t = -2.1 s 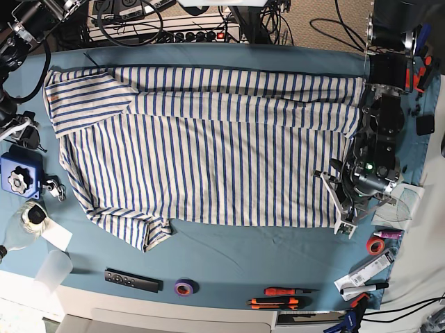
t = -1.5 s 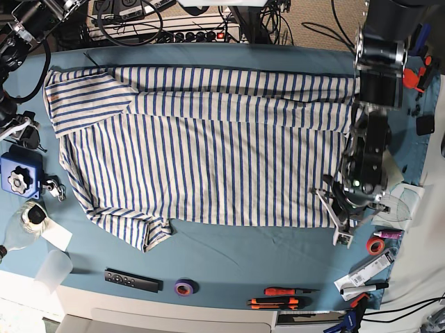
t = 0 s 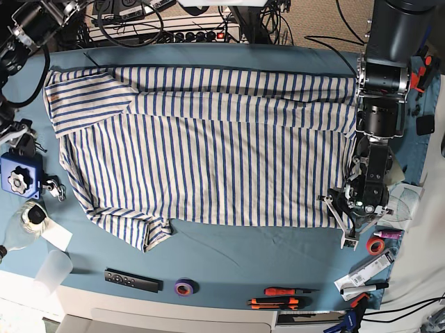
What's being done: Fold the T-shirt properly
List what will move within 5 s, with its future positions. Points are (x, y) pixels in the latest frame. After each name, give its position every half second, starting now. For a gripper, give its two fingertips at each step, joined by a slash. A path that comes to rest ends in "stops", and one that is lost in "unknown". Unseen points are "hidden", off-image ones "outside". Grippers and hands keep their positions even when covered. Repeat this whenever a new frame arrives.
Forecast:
robot's left gripper: (355, 216)/(338, 213) (356, 224)/(338, 221) (355, 224)/(337, 221) (354, 223)/(337, 220) (335, 228)/(317, 223) (339, 226)/(322, 223) (339, 227)/(322, 223) (339, 227)/(322, 224) (335, 228)/(318, 225) stops
robot's right gripper: (36, 150)/(29, 148) (61, 157)/(52, 157) (87, 189)/(78, 189) (91, 216)/(79, 217) (92, 215)/(81, 216) (105, 203)/(94, 203) (97, 190)/(96, 190) (108, 179)/(108, 179) (110, 172)/(110, 172) (128, 144)/(128, 144) (135, 163)/(126, 167)

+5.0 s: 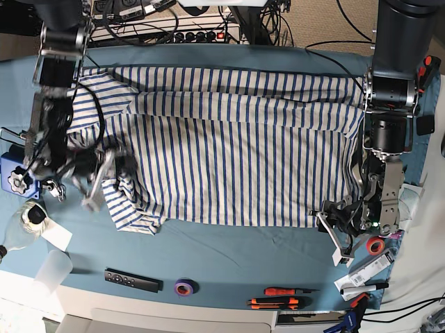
robot's left gripper: (334, 228)/(317, 225) (334, 228)/(317, 225) (332, 228)/(315, 224) (331, 228)/(314, 224) (331, 227)/(315, 224) (324, 227)/(323, 227) (352, 243)/(332, 239) (360, 222)/(341, 219) (333, 219)/(332, 219) (340, 222)/(339, 222) (341, 233)/(340, 233)
robot's right gripper: (135, 163)/(126, 167) (119, 201)/(109, 204) (125, 209)/(113, 210) (128, 203)/(116, 202) (129, 203)/(127, 203) (114, 215)/(113, 215) (114, 215)/(112, 215) (114, 213)/(112, 213) (114, 213)/(112, 213) (115, 225)/(114, 225) (112, 228)/(110, 228)

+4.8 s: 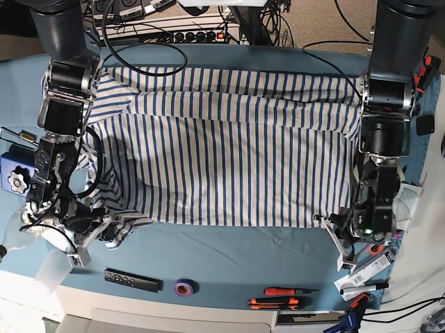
blue and white striped T-shirt: (207, 149) (205, 150) (203, 148) (201, 142) (200, 135) (200, 129) (201, 125) (200, 123) stops
robot's left gripper: (340, 230)/(339, 230) (340, 239)/(339, 239) (342, 229)/(341, 228) (348, 207)/(347, 207) (342, 184)/(342, 184) (361, 174)/(360, 173) (351, 151)/(350, 151) (347, 125)/(346, 124) (338, 122)/(337, 121) (345, 121)/(337, 117) (347, 118)/(335, 111)
robot's right gripper: (113, 228)/(111, 228) (93, 224)/(91, 224) (59, 217)/(58, 216) (69, 201)/(68, 201) (73, 196)/(72, 196) (80, 174)/(79, 174) (56, 150)/(55, 150) (61, 129)/(60, 129) (64, 118)/(63, 118) (66, 116)/(65, 116) (70, 113)/(66, 113)

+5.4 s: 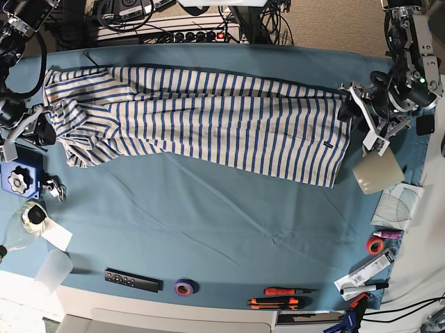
blue and white striped T-shirt: (198, 121) (198, 121) (198, 121) (198, 121) (196, 121) (191, 120) (177, 118) (159, 115) (155, 114) (150, 114) (147, 114)
robot's left gripper: (357, 130)/(339, 121) (345, 135)/(326, 129) (343, 132)/(328, 130) (336, 128)/(335, 128) (323, 146)/(322, 145) (299, 149)/(297, 148) (221, 121)/(220, 119) (162, 116)/(161, 114) (158, 124)/(157, 123) (153, 116)/(152, 115) (141, 129)/(140, 127)
robot's right gripper: (55, 134)/(51, 135) (56, 133)/(51, 134) (56, 133)/(51, 134) (55, 133)/(51, 134) (55, 133)/(51, 134) (56, 133)/(51, 134) (64, 123)/(59, 124) stops

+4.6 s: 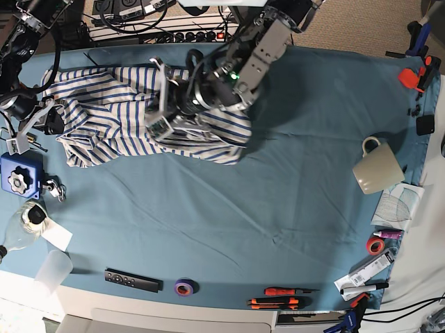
robot's left gripper: (148, 113)/(146, 112) (143, 128)/(142, 127) (125, 111)/(117, 91) (176, 172)/(165, 162) (260, 159)/(259, 158) (223, 123)/(222, 122) (155, 70)/(155, 69) (192, 94)/(191, 93) (198, 98)/(198, 97) (173, 102)/(172, 101) (195, 120)/(195, 119)
robot's right gripper: (64, 123)/(59, 124) (64, 124)/(59, 124) (61, 121)/(56, 122) (54, 121)/(49, 121) (53, 126)/(48, 127) (53, 128)/(48, 128) stops

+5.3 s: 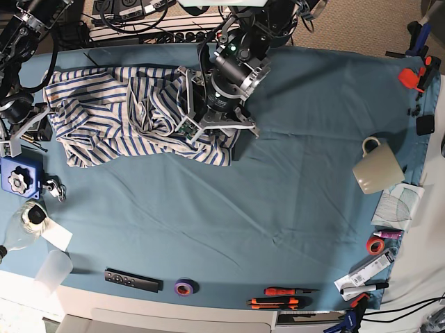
robot's left gripper: (208, 134)/(192, 120) (179, 129)/(163, 115) (175, 122)/(161, 108) (160, 121)/(158, 119) (195, 155)/(193, 152) (227, 155)/(221, 151) (205, 148)/(195, 140) (194, 146)/(181, 133) (221, 142)/(206, 130) (201, 128)/(188, 115) (198, 126)/(184, 114)
robot's right gripper: (52, 131)/(47, 131) (52, 131)/(47, 131) (52, 131)/(47, 131) (52, 132)/(47, 132) (52, 132)/(47, 132) (52, 132)/(47, 132) (54, 128)/(42, 129) (37, 135)/(25, 135) (7, 126)/outside (53, 113)/(45, 110) (65, 124)/(55, 121)

